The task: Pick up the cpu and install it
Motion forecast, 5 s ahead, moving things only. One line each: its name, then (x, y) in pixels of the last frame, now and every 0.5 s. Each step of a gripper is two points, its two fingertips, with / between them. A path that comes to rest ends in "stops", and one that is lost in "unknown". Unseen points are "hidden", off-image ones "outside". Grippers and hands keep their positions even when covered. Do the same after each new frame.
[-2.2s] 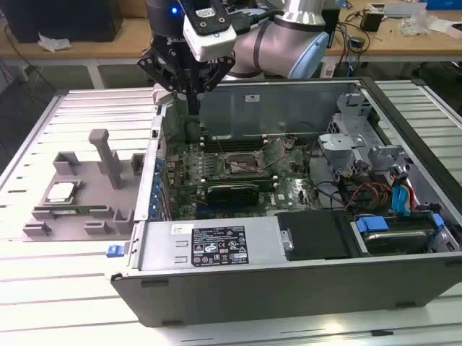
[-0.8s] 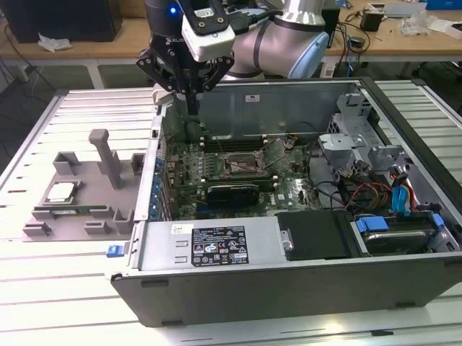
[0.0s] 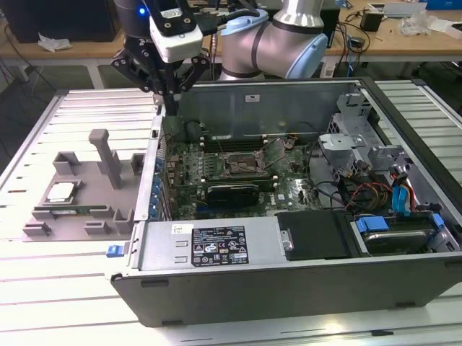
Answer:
gripper: (177, 113)/(177, 113) (166, 113)/(166, 113) (153, 113)/(153, 113) (145, 113)/(145, 113) (137, 113)/(136, 113) (124, 114)/(124, 114) (114, 114)/(113, 114) (100, 114)/(100, 114) (90, 114)/(90, 114) (76, 115)/(76, 115) (68, 116)/(68, 116)

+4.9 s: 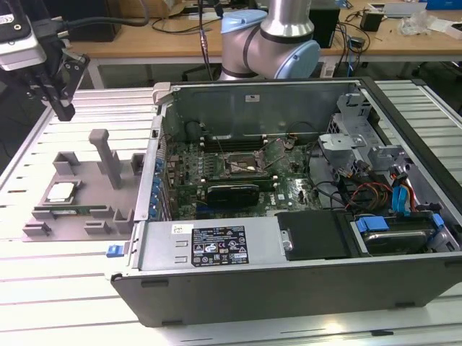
gripper: (69, 115)/(69, 115) (67, 119)/(66, 119) (65, 122)/(64, 122) (64, 126)/(63, 126) (62, 128)/(62, 128) (60, 133)/(60, 133) (59, 137)/(58, 137) (56, 139)/(56, 139) (54, 142)/(54, 142) stops

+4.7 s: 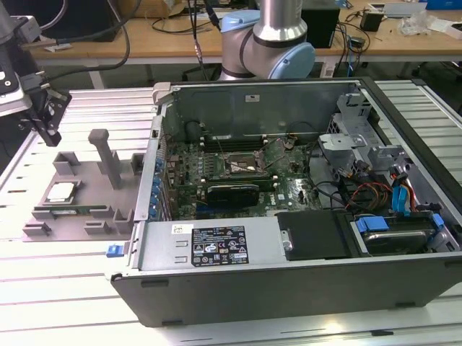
gripper: (54, 142)/(54, 142) (54, 143)/(54, 143) (54, 143)/(54, 143) (54, 144)/(53, 144) (53, 145)/(53, 145) (52, 148)/(51, 148) (52, 161)/(51, 161) (53, 169)/(53, 169) (54, 173)/(54, 173) (56, 177)/(55, 177) (56, 181)/(56, 181)

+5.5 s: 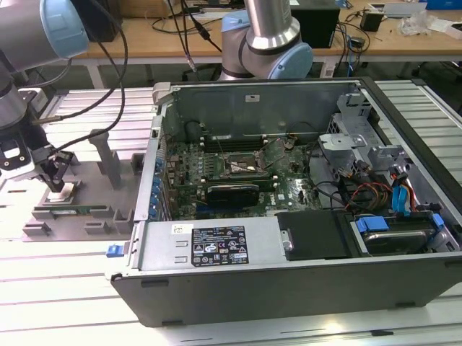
square silver CPU: (61, 192) (61, 192) (61, 192) (61, 192) (61, 192) (59, 192) (57, 190) (53, 185) (50, 179) (46, 174) (43, 169)
gripper: (58, 187)/(58, 187) (58, 188)/(58, 188) (65, 187)/(50, 187) (72, 189)/(47, 189) (72, 190)/(48, 190) (73, 190)/(48, 191) (71, 191)/(49, 191) (69, 187)/(47, 188) (65, 180)/(42, 181) (62, 175)/(38, 175) (58, 168)/(34, 169)

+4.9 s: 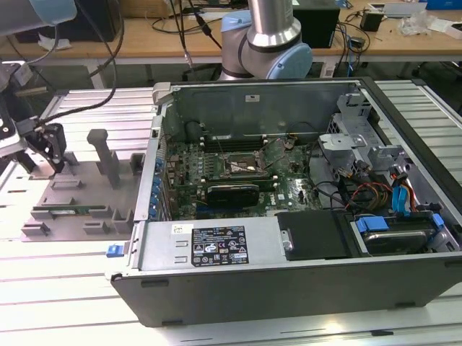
square silver CPU: (43, 170) (40, 166) (35, 158) (30, 150) (25, 144) (19, 138) (14, 131) (10, 124) (7, 118) (2, 111) (1, 101)
gripper: (58, 169)/(34, 170) (55, 164)/(31, 165) (52, 158)/(27, 159) (46, 150)/(21, 150) (42, 142)/(16, 143) (39, 137)/(12, 137) (35, 131)/(8, 131) (31, 122)/(2, 123) (27, 116)/outside (23, 108)/outside (17, 98)/outside

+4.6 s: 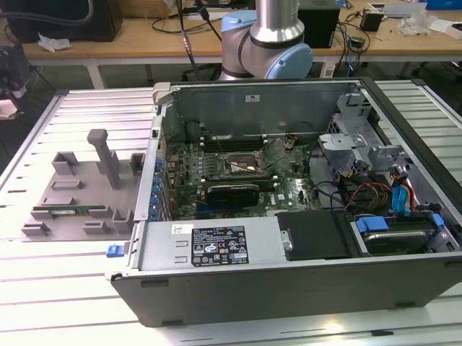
square silver CPU: (1, 110) (0, 99) (0, 93) (1, 92) (15, 91) (28, 91) (40, 91) (48, 90) (56, 90) (67, 90) (79, 89)
gripper: (21, 105)/outside (16, 96)/outside (12, 90)/outside (18, 89)/outside (33, 89)/(2, 90) (47, 89)/(16, 90) (62, 89)/(32, 90) (71, 89)/(40, 90) (77, 89)/(46, 89) (84, 89)/(54, 89) (92, 88)/(62, 89)

